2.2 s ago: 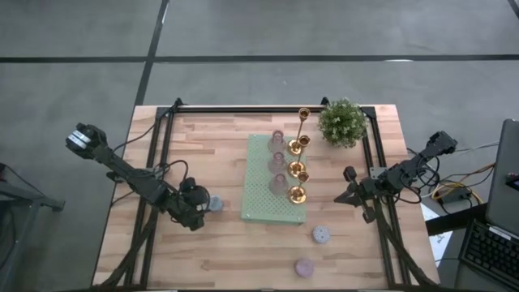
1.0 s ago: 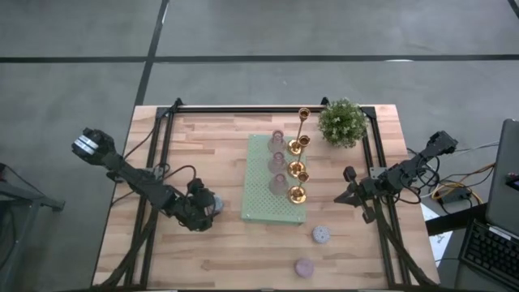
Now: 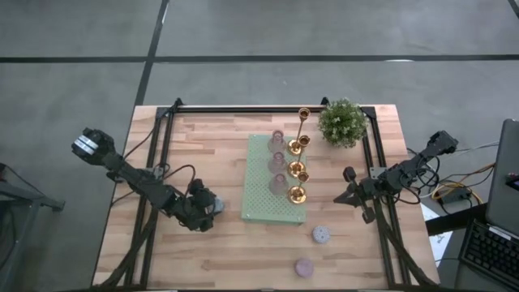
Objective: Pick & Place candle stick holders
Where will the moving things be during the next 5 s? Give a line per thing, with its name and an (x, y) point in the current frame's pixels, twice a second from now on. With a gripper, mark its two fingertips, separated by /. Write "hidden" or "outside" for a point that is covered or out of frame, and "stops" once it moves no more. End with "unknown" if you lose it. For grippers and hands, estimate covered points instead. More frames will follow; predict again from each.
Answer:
light blue candle holder: (215, 205) (214, 205) (213, 204) (217, 201) (224, 191) (237, 172) (250, 153) (256, 143) stops
robot's left gripper: (217, 198)/(221, 213) (216, 198)/(221, 213) (216, 197)/(220, 212) (221, 197)/(225, 212) (224, 182)/(228, 198) (231, 147)/(239, 162) (249, 137)/(257, 150) (255, 135)/(263, 148) (256, 136)/(264, 150) (254, 131)/(265, 147) (252, 136)/(260, 154)

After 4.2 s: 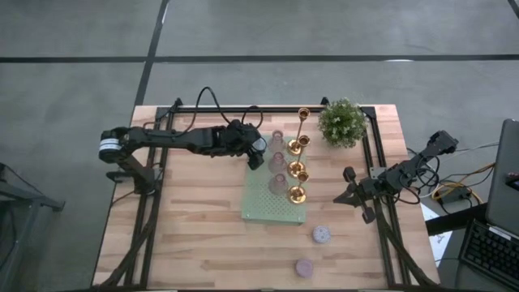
robot's left gripper: (254, 133)/(264, 148) (254, 130)/(263, 146) (255, 150)/(260, 166) (255, 192)/(255, 196) (247, 211)/(247, 212) (223, 204)/(223, 204) (215, 201)/(215, 201) stops
robot's right gripper: (334, 201)/(334, 201) (334, 201)/(334, 201) (334, 201)/(334, 201) (334, 201)/(334, 201) (334, 200)/(334, 200) (337, 199)/(337, 199) (328, 202)/(328, 202) (330, 224)/(330, 223) (319, 256)/(319, 254) (311, 273)/(309, 259) (308, 281)/(304, 260)

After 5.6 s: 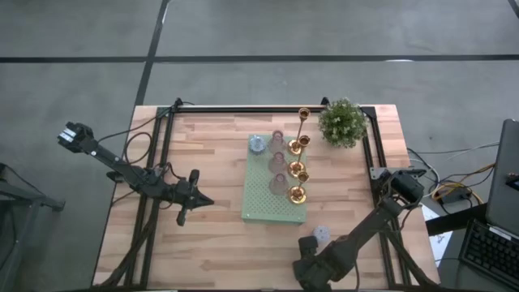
robot's left gripper: (213, 201)/(213, 202) (213, 201)/(213, 202) (213, 201)/(213, 202) (213, 201)/(213, 202) (213, 201)/(213, 202) (213, 201)/(213, 202) (213, 201)/(213, 202) (213, 202)/(213, 202) (213, 202)/(213, 203) (213, 202)/(213, 202) (218, 205)/(215, 214)
robot's right gripper: (306, 281)/(301, 261) (306, 281)/(301, 261) (303, 277)/(299, 260) (299, 275)/(295, 258) (291, 270)/(286, 252) (278, 265)/(273, 248) (274, 268)/(268, 250) (275, 271)/(270, 253) (277, 274)/(271, 255) (279, 273)/(273, 252) (286, 266)/(282, 254)

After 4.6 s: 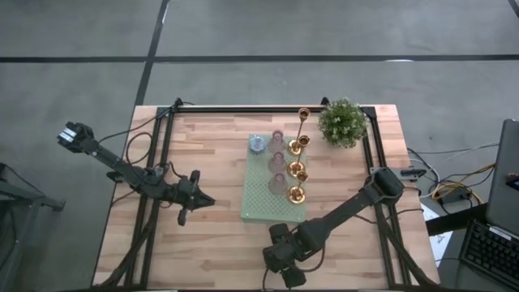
robot's left gripper: (214, 201)/(213, 203) (220, 208)/(217, 218) (242, 232)/(238, 247) (258, 240)/(252, 264) (274, 250)/(266, 271) (280, 252)/(271, 271) (279, 254)/(270, 272) (282, 253)/(272, 271) stops
robot's right gripper: (281, 272)/(275, 252) (288, 266)/(286, 259) (297, 264)/(297, 264) (319, 243)/(319, 243) (332, 220)/(332, 220) (332, 209)/(332, 209) (330, 205)/(330, 205) stops

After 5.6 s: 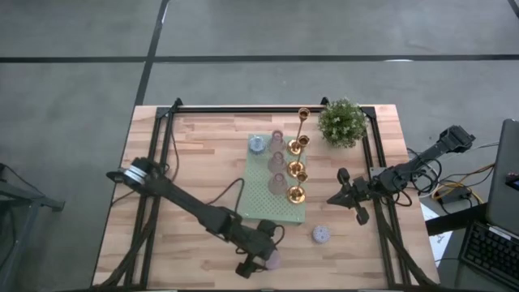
pinkish purple candle holder: (272, 260) (259, 230) (252, 187) (254, 164) stops
robot's left gripper: (277, 251)/(269, 269) (260, 223)/(254, 243) (255, 177)/(254, 195) (255, 153)/(258, 170) (257, 153)/(260, 170) (258, 153)/(261, 170) (257, 150)/(261, 171) (253, 157)/(256, 179) (242, 200)/(237, 223) (227, 226)/(224, 241) (227, 231)/(227, 231)
robot's right gripper: (327, 202)/(327, 202) (327, 202)/(327, 202) (327, 202)/(327, 202) (327, 202)/(327, 202) (327, 202)/(327, 202) (327, 202)/(327, 202) (327, 202)/(327, 202) (329, 204)/(329, 203) (330, 216)/(330, 216) (325, 232)/(325, 232) (327, 236)/(327, 236)

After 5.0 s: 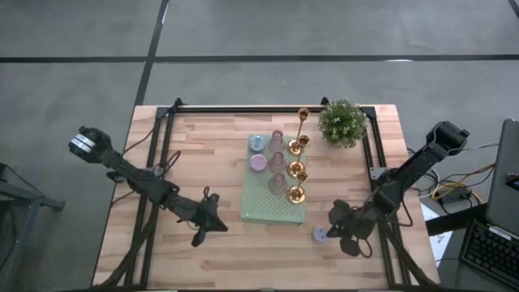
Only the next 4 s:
lavender gray candle holder: (321, 234) (321, 234) (321, 234) (320, 235) (314, 238) (301, 251) (285, 258) (276, 256) (265, 254)
robot's right gripper: (327, 236)/(327, 236) (331, 242)/(331, 236) (331, 244)/(331, 227) (324, 243)/(323, 225) (317, 247)/(314, 232) (306, 257)/(304, 243) (291, 264)/(289, 251) (282, 260)/(280, 247) (271, 258)/(269, 245)

